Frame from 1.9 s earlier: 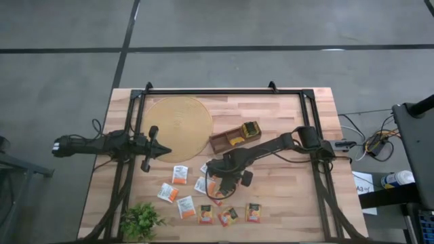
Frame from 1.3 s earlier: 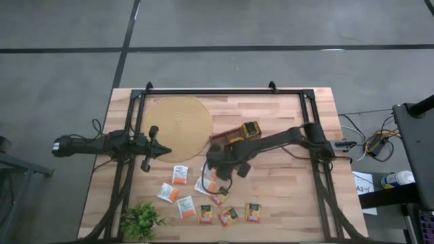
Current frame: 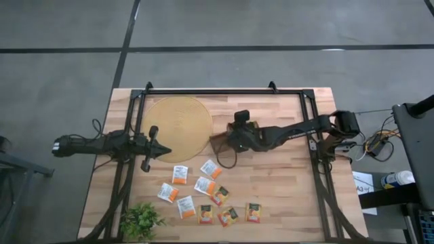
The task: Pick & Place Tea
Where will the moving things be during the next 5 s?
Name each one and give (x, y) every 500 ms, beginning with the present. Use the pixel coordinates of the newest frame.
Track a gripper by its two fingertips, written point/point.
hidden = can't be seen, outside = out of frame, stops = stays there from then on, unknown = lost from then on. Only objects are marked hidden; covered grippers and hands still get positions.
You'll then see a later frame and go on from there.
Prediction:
robot's right gripper: (231, 124)/(231, 124) (234, 126)/(234, 126) (234, 127)/(234, 127) (235, 129)/(236, 126) (233, 130)/(233, 127) (228, 155)/(228, 151) (244, 189)/(243, 185) (256, 206)/(254, 199) (255, 212)/(253, 203) stops

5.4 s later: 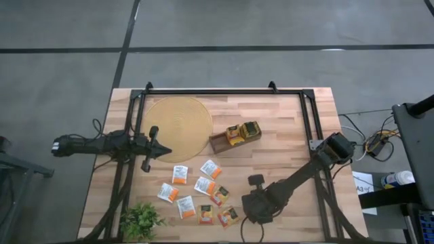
robot's right gripper: (252, 199)/(252, 199) (243, 160)/(243, 160) (233, 131)/(233, 131) (231, 127)/(231, 127) (233, 126)/(233, 126) (232, 127)/(232, 127) (232, 128)/(231, 127) (232, 128)/(232, 124) (233, 130)/(233, 125) (233, 174)/(232, 168) (228, 188)/(227, 181)

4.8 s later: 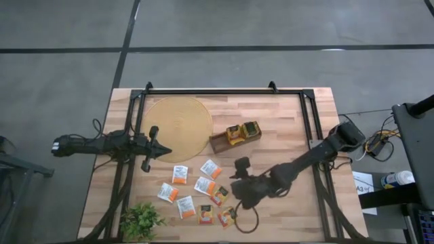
robot's right gripper: (231, 184)/(230, 177) (226, 188)/(228, 180) (215, 196)/(217, 188) (218, 198)/(221, 191) (219, 192)/(223, 186) (219, 197)/(223, 191) (223, 194)/(224, 191) (223, 191)/(223, 191) (223, 195)/(226, 189) (222, 195)/(226, 187) (224, 190)/(224, 189)

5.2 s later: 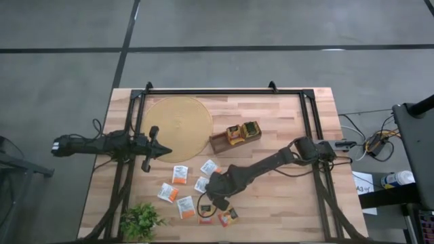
robot's right gripper: (224, 189)/(224, 189) (230, 170)/(230, 170) (229, 135)/(229, 135) (232, 130)/(232, 130) (234, 130)/(234, 130) (234, 128)/(234, 128) (234, 132)/(234, 131) (235, 130)/(234, 125) (235, 123)/(235, 118) (236, 142)/(235, 137) (241, 177)/(240, 173)

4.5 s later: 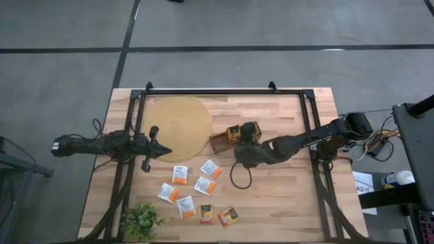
robot's right gripper: (236, 142)/(235, 137) (241, 177)/(240, 173) (238, 187)/(239, 181) (230, 209)/(234, 202) (229, 214)/(235, 207) (229, 217)/(236, 209) (231, 214)/(233, 212) (236, 200)/(236, 200) (237, 159)/(237, 159) (234, 134)/(234, 134) (236, 125)/(236, 125)

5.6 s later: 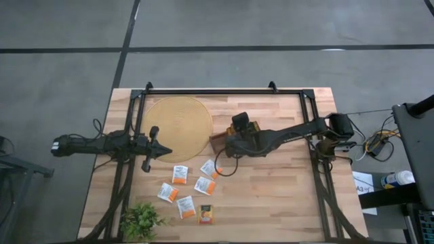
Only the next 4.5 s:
robot's right gripper: (237, 122)/(237, 122) (236, 125)/(236, 125) (236, 126)/(236, 126) (234, 128)/(234, 128) (235, 129)/(234, 125) (236, 121)/(235, 117) (232, 118)/(232, 118) (228, 147)/(228, 147) (242, 125)/(242, 125) (260, 126)/(260, 126)

